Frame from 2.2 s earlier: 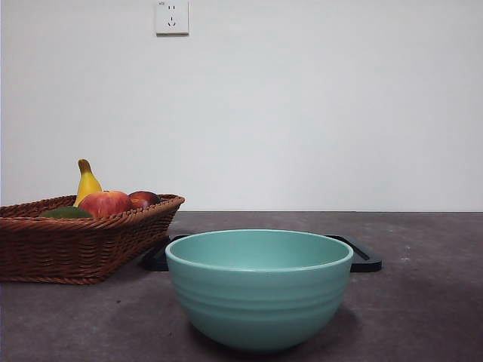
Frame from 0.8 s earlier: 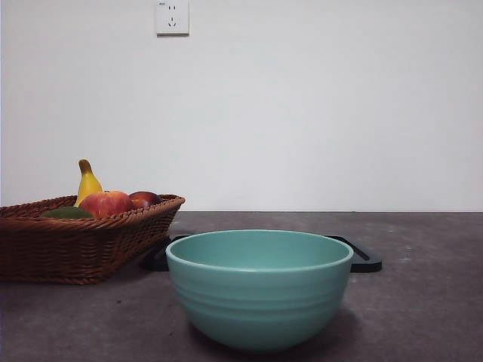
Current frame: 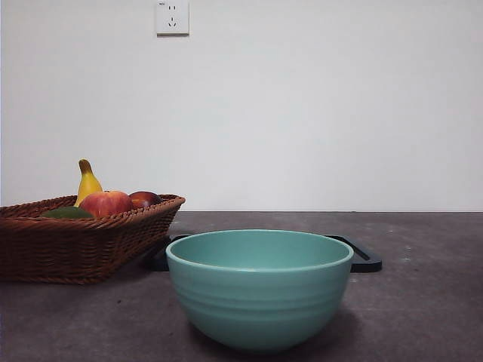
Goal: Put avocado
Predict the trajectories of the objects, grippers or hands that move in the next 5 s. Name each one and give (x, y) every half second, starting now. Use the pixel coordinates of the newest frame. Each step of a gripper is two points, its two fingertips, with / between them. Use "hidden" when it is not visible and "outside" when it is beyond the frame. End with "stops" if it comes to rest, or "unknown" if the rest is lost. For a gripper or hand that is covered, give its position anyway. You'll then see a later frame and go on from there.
green avocado: (66, 225) (66, 225) (66, 225) (66, 225) (66, 225) (68, 211) (98, 151) (180, 109) (243, 216) (260, 281) (266, 280)
left gripper: outside (30, 42)/(0, 64) (80, 148)/(17, 163) (92, 209)/(31, 211) (93, 236)/(38, 237) (92, 222)/(53, 220) (130, 153)/(88, 153) (220, 105)/(172, 121) (286, 219)/(235, 227) (296, 289)/(243, 293) (316, 211)/(260, 217)

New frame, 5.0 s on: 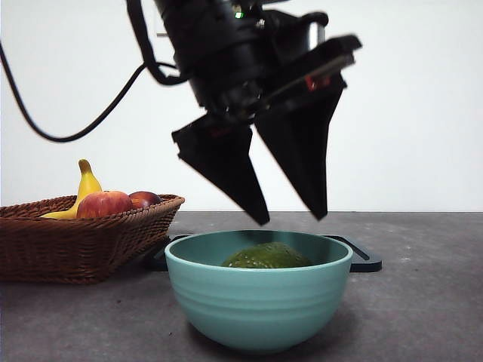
green avocado: (266, 280) (266, 280) (266, 280) (266, 280) (266, 280) (263, 268) (255, 220) (261, 203) (261, 225) stops
teal bowl: (259, 290) (259, 290) (259, 290) (259, 290) (259, 290) (255, 277) (248, 226) (257, 207) (258, 229) stops
left gripper: (321, 219)/(264, 223) (197, 32)/(155, 58) (71, 17)/(37, 74) (15, 0)/(17, 51) stops
right gripper: outside outside (472, 57)/(479, 100) (345, 114)/(389, 153) (292, 225)/(328, 233) (294, 245)/(305, 246) (289, 202)/(297, 203) (290, 194)/(296, 194) (292, 172)/(304, 175) (293, 111)/(313, 118) outside

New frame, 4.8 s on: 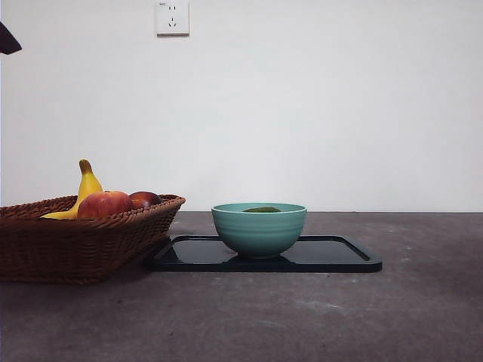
left gripper: (17, 0)/(18, 51) (18, 0)/(19, 49) (34, 6)/(29, 17) (34, 6)/(29, 16) outside outside outside outside outside outside outside

